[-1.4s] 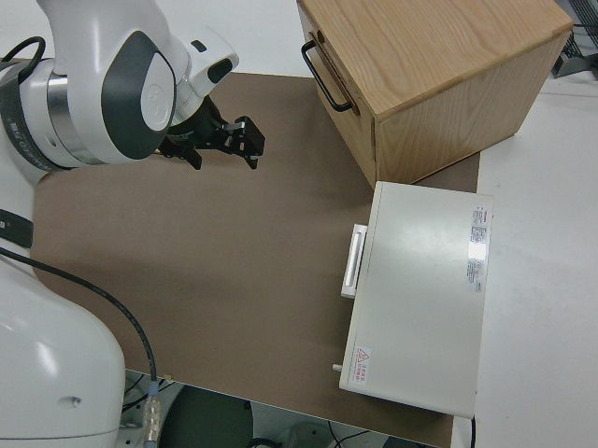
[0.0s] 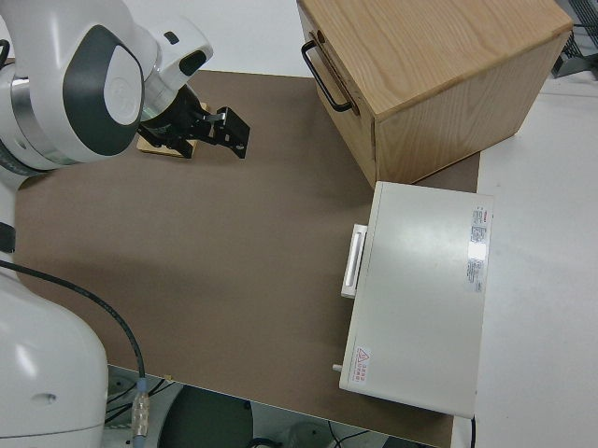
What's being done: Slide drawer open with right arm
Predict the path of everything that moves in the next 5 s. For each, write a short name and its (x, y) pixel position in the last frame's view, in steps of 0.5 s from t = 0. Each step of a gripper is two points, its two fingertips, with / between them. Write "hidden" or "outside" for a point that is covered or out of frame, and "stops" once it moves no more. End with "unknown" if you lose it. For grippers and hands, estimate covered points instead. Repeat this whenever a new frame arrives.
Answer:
wooden drawer with black handle: (397, 50) (397, 50) (397, 50) (397, 50) (397, 50) (397, 50) (397, 50) (397, 50) (397, 50) (387, 56) (348, 75)
black two-finger gripper: (242, 157)/(188, 157) (241, 150)/(207, 137) (240, 143)/(226, 118) (246, 133)/(246, 100) (266, 119)/(265, 87) (287, 105)/(284, 74) (300, 95)/(298, 68) (311, 86)/(309, 67) (321, 77)/(320, 65) (308, 79)/(306, 71) (269, 99)/(266, 91)

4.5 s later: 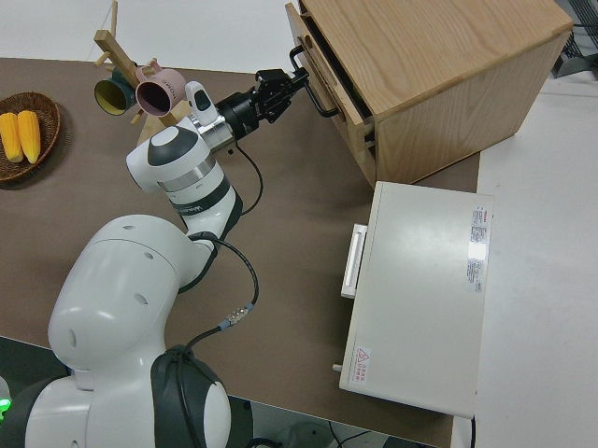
wooden drawer with black handle: (386, 56) (345, 76) (317, 91) (291, 105) (280, 111) stops
small green packet: hidden (318, 110) (297, 122) (271, 136) (259, 143) stops
black two-finger gripper: (307, 79)/(306, 72) (266, 100)/(264, 93) (236, 116)/(234, 109) (209, 131)/(207, 125) (198, 139)/(196, 132) (186, 148)/(184, 138) (169, 161)/(167, 145) (155, 173)/(151, 152) (173, 181)/(145, 170) (195, 187)/(148, 183) (235, 189)/(184, 181)

